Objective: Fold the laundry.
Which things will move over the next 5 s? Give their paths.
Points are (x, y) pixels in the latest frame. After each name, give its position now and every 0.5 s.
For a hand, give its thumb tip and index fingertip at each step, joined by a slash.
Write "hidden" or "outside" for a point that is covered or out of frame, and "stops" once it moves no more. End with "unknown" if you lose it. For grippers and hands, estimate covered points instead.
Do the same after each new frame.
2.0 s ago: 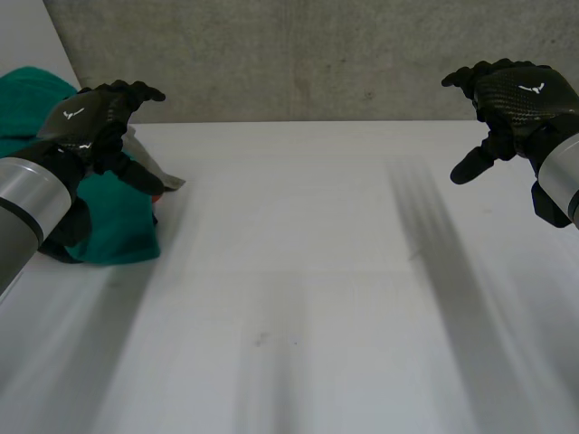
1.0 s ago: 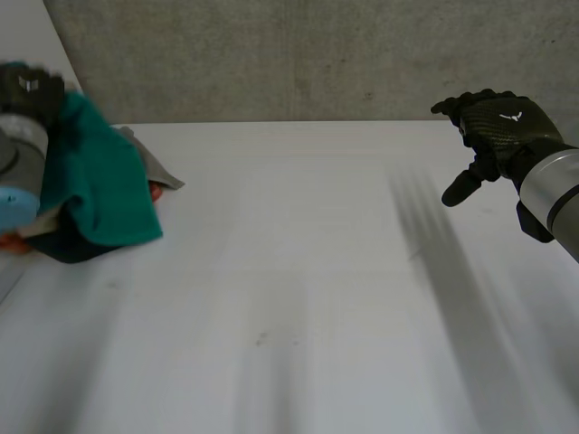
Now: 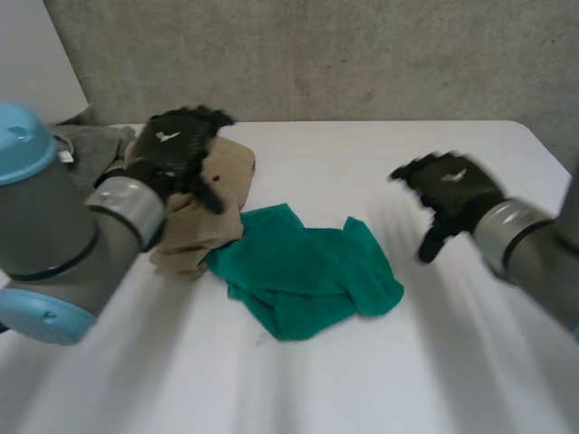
green towel: (303, 271) (301, 271) (302, 271) (309, 275) (312, 270) (308, 253) (303, 236) (306, 252) (299, 282) (305, 283) (338, 289)
beige shorts: (188, 196) (152, 159) (96, 118) (88, 151) (83, 172) stops
left robot hand: (221, 210)/(233, 121) (113, 159)/(132, 110) (80, 84)/(103, 51) (201, 213)/(236, 168) (260, 278)/(299, 229) (228, 244)/(257, 203) (196, 210)/(215, 178) (188, 203)/(204, 168) (199, 245)/(224, 164) (216, 326)/(238, 247) (268, 324)/(289, 252)
right robot hand: (422, 259)/(391, 176) (359, 298)/(331, 243) (388, 299)/(360, 243) (408, 326)/(384, 253) (422, 325)/(398, 248) (426, 281)/(399, 219) (430, 236)/(399, 191) (413, 223)/(382, 178) (396, 270)/(371, 192) (404, 332)/(391, 258) (434, 313)/(416, 255)

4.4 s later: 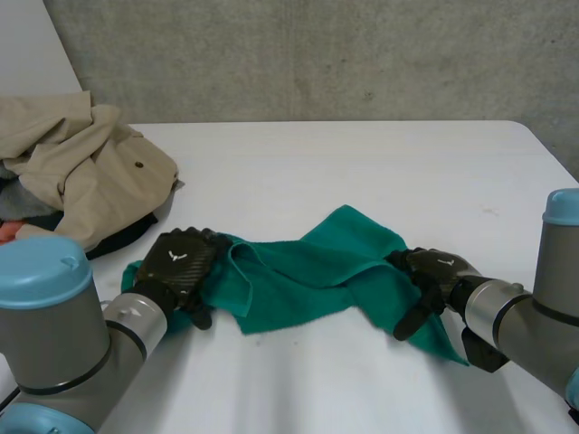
green towel: (299, 282) (332, 288) (365, 293) (398, 298) (369, 242) (347, 136) (333, 155) (337, 237) (340, 267) (333, 249) (333, 249)
left robot hand: (205, 326)/(228, 246) (258, 325)/(279, 251) (310, 323)/(331, 256) (362, 321)/(382, 260) (228, 196)/(237, 167) (159, 56)/(170, 36) (170, 146)/(183, 124) (170, 267)/(191, 237) (175, 269)/(202, 221) (196, 205)/(222, 130) (195, 214)/(219, 133)
right robot hand: (398, 336)/(386, 259) (428, 317)/(411, 256) (457, 298)/(436, 253) (487, 278)/(461, 250) (543, 221)/(511, 190) (566, 59)/(549, 35) (516, 139)/(503, 116) (523, 257)/(498, 232) (523, 267)/(494, 225) (486, 219)/(465, 148) (502, 247)/(481, 180)

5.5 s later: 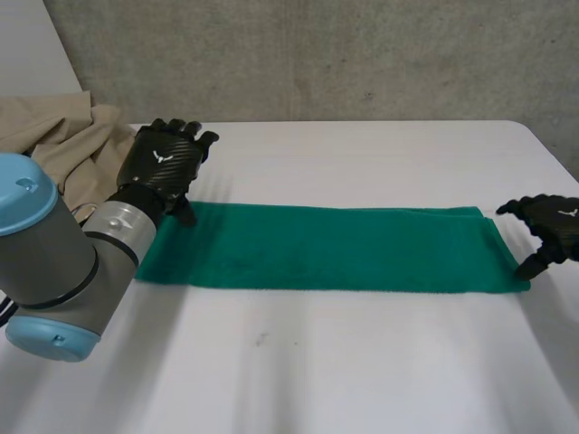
green towel: (333, 249) (350, 251) (366, 253) (351, 259) (323, 266) (313, 270) (313, 270) (329, 260) (408, 208) (504, 190) (528, 192)
left robot hand: (193, 223)/(217, 137) (195, 226)/(219, 137) (196, 228)/(222, 137) (208, 230)/(235, 138) (214, 228)/(243, 134) (255, 272)/(272, 191) (282, 291)/(301, 214) (299, 231)/(362, 139) (306, 241)/(375, 144) (317, 248)/(390, 149) (194, 134)/(215, 30)
right robot hand: (518, 276)/(498, 212) (460, 246)/(431, 195) (403, 217)/(364, 179) (414, 237)/(387, 200) (339, 302)/(293, 251) (322, 313)/(283, 252) (362, 298)/(342, 231) (381, 302)/(367, 229) (447, 220)/(438, 185) (538, 198)/(550, 145) (536, 139)/(542, 55)

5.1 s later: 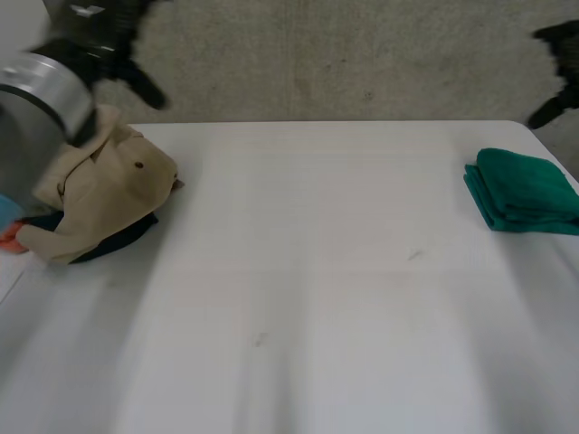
beige shorts: (83, 172) (109, 118) (276, 176) (339, 280) (339, 280) (339, 280) (328, 277) (308, 271) (289, 266) (285, 265) (287, 251)
left robot hand: (163, 105)/(170, 0) (127, 57)/(142, 3) (271, 152)/(289, 99) (230, 213)/(252, 118) (249, 237)/(274, 196) (253, 228)/(279, 176) (279, 225)/(309, 166) (319, 227)/(356, 161) (359, 228)/(403, 157) (252, 298)/(279, 236) (190, 292)/(207, 254)
right robot hand: (530, 125)/(534, 34) (471, 219)/(448, 133) (461, 257)/(432, 169) (460, 259)/(425, 175) (424, 311)/(384, 231) (427, 307)/(388, 227) (440, 295)/(404, 215) (460, 279)/(429, 199) (480, 264)/(453, 182) (439, 309)/(398, 245) (423, 288)/(390, 250)

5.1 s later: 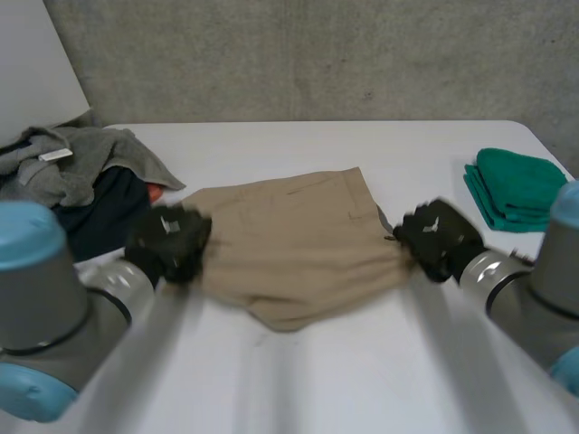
beige shorts: (288, 246) (317, 193) (322, 236) (327, 279) (334, 296) (348, 231) (348, 241) (371, 246) (361, 258) (348, 266) (345, 258)
left robot hand: (188, 276)/(204, 246) (162, 123)/(160, 109) (176, 226)/(183, 205) (190, 329)/(207, 302) (212, 357)/(234, 325) (256, 159)/(272, 121) (270, 194)/(303, 110) (257, 211)/(286, 121) (274, 192)/(302, 96) (297, 261)/(314, 183) (313, 278)/(339, 201)
right robot hand: (425, 269)/(398, 239) (461, 155)/(438, 125) (461, 238)/(430, 210) (461, 321)/(422, 295) (459, 349)/(419, 324) (447, 213)/(432, 180) (452, 284)/(433, 214) (437, 252)/(416, 219) (386, 237)/(359, 165) (385, 273)/(362, 199) (392, 279)/(371, 222)

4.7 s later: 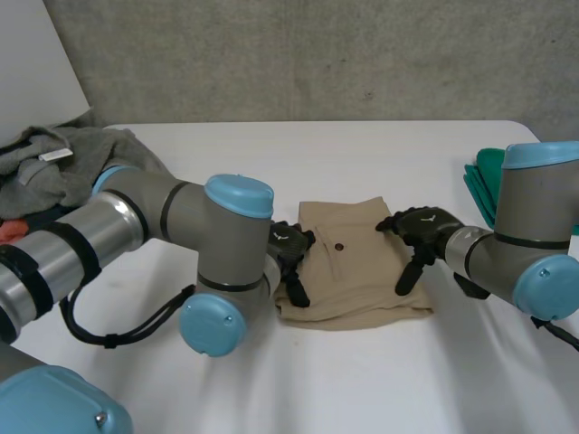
beige shorts: (348, 267) (343, 252) (338, 238) (481, 135) (526, 165) (528, 179) stops
gray towel: (80, 167) (80, 167) (80, 167) (80, 167) (80, 167) (80, 167) (80, 169) (131, 72) (353, 285) (346, 273) (385, 23)
dark navy garment: (90, 215) (90, 215) (90, 215) (90, 215) (90, 215) (90, 215) (90, 215) (89, 192) stops
left robot hand: (304, 305)/(313, 238) (318, 263)/(354, 181) (333, 221)/(395, 124) (344, 174)/(413, 53) (346, 183)/(412, 68) (187, 144)/(214, 43) (61, 188)/(69, 140) (136, 63)/(149, 27) (299, 291)/(337, 212) (270, 247)/(289, 205) outside
right robot hand: (400, 292)/(377, 228) (388, 271)/(368, 218) (377, 250)/(359, 208) (531, 145)/(522, 108) outside outside (412, 255)/(373, 184) (440, 252)/(405, 177) (466, 261)/(438, 184) (423, 269)/(404, 228) (479, 34)/(479, 5)

